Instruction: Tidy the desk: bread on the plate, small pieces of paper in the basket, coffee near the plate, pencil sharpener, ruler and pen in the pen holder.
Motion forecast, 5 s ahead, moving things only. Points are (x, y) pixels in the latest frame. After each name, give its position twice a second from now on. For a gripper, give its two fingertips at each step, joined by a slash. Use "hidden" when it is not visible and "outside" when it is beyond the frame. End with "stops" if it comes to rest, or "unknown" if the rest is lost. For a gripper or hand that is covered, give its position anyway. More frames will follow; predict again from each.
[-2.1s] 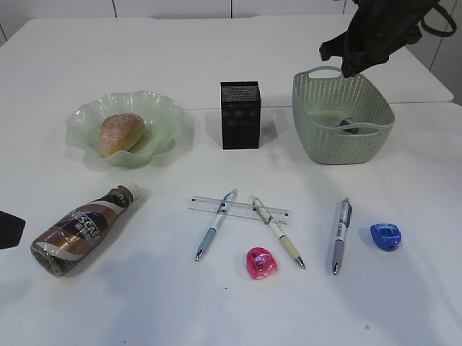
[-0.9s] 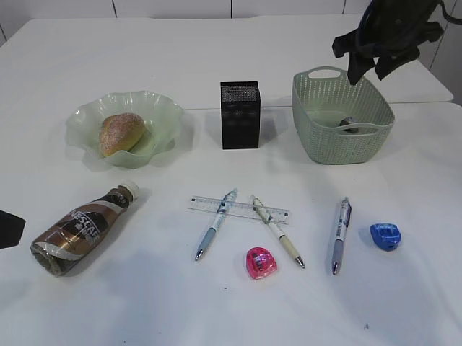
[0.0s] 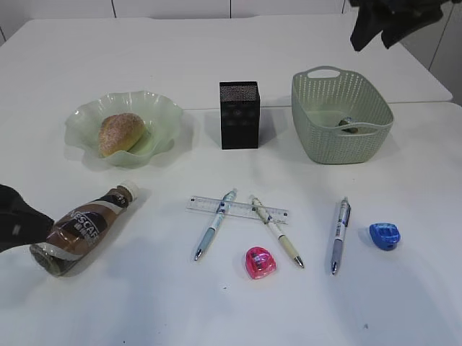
robot's left gripper: (5, 218)/(41, 227) (36, 180)/(71, 189) (39, 179)/(71, 189) (66, 189)/(98, 200) (83, 193)/(111, 205) (83, 204)/(111, 216) (88, 203)/(115, 214) (81, 183)/(110, 194) (100, 187)/(129, 200) (92, 193)/(122, 207) (90, 200)/(119, 214)
robot's right gripper: (358, 49)/(384, 47) (388, 67)/(417, 65) (426, 106)/(457, 100) (453, 119)/outside outside stops

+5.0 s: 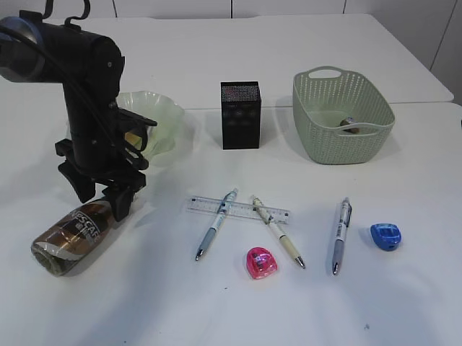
brown Nescafe coffee bottle: (82, 230) (82, 230) (82, 230) (82, 230) (81, 229) (83, 221) (88, 196) (90, 191) (84, 182) (79, 160) (80, 151)
robot's left gripper: (90, 200)/(119, 214) (89, 202)/(119, 216) (88, 204)/(117, 218) (89, 210)/(114, 222) (94, 212)/(110, 220) (96, 210)/(112, 218) (97, 178)/(114, 185) (101, 171)/(118, 178) (94, 167)/(112, 173) (80, 141)/(100, 145) (75, 123)/(95, 126)

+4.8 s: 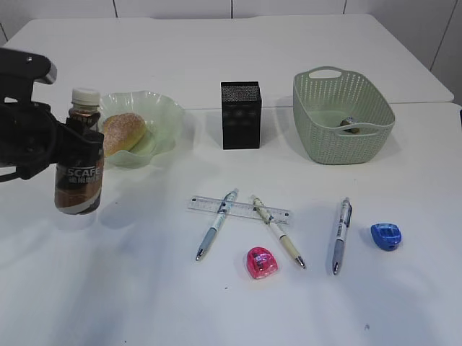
brown Nescafe coffee bottle: (80, 155) (80, 146) (79, 146) (80, 154) (81, 158) (81, 157) (81, 156) (82, 156) (83, 156) (84, 156) (85, 159)
robot's left gripper: (78, 133)/(98, 137) (68, 112)/(89, 115) (75, 128)/(95, 130) (70, 134)/(90, 135) (71, 136)/(91, 137) (72, 137)/(91, 138) (72, 138)/(92, 139) (76, 146)/(95, 147) (74, 138)/(94, 139) (74, 138)/(94, 139) (75, 144)/(95, 144)

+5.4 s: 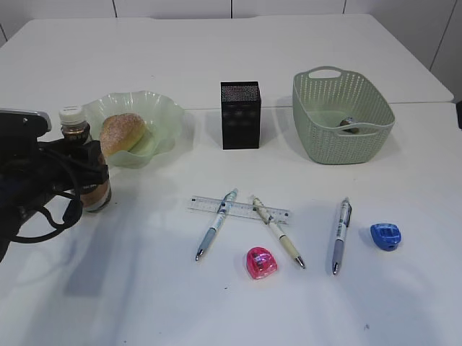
robot's left gripper: (74, 143)/(97, 145) (70, 138)/(99, 140) (67, 134)/(100, 135) (56, 103)/(91, 105) (38, 90)/(76, 93) (25, 143)/(63, 148) outside/(26, 241) outside/(19, 258) outside/(22, 258) stops
robot's right gripper: (461, 118)/outside (461, 118)/outside (461, 118)/outside (461, 118)/outside (459, 117)/outside (459, 117)/outside (443, 147)/outside (411, 179)/(441, 175) (413, 193)/(444, 190) (394, 222)/(431, 218) (387, 224)/(424, 220)

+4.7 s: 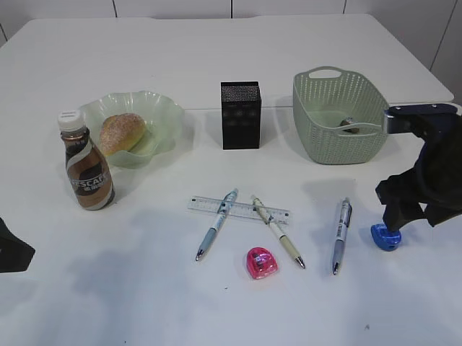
blue pencil sharpener: (385, 236) (385, 236) (385, 236) (385, 236) (385, 236) (385, 236) (384, 237) (382, 226) (363, 182) (325, 111) hidden
robot's right gripper: (390, 228)/(426, 224) (383, 222)/(419, 219) (375, 230)/(410, 226) (369, 233)/(403, 231) (366, 239)/(400, 238) (363, 239)/(395, 238) (367, 237)/(390, 236) (366, 230)/(388, 230) (356, 191)/(377, 189) (309, 108)/(328, 105) (277, 60)/(296, 57)

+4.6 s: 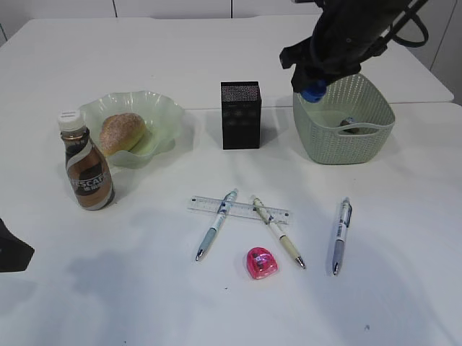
robot's right gripper: (300, 88)/(319, 85) (268, 50)/(287, 47) (238, 58)/(256, 54) (234, 59)/(252, 55) (233, 73)/(250, 69) (232, 73)/(249, 69) (232, 73)/(249, 69) (232, 74)/(250, 69) (230, 74)/(251, 69) (232, 77)/(252, 71) (243, 55)/(265, 50)

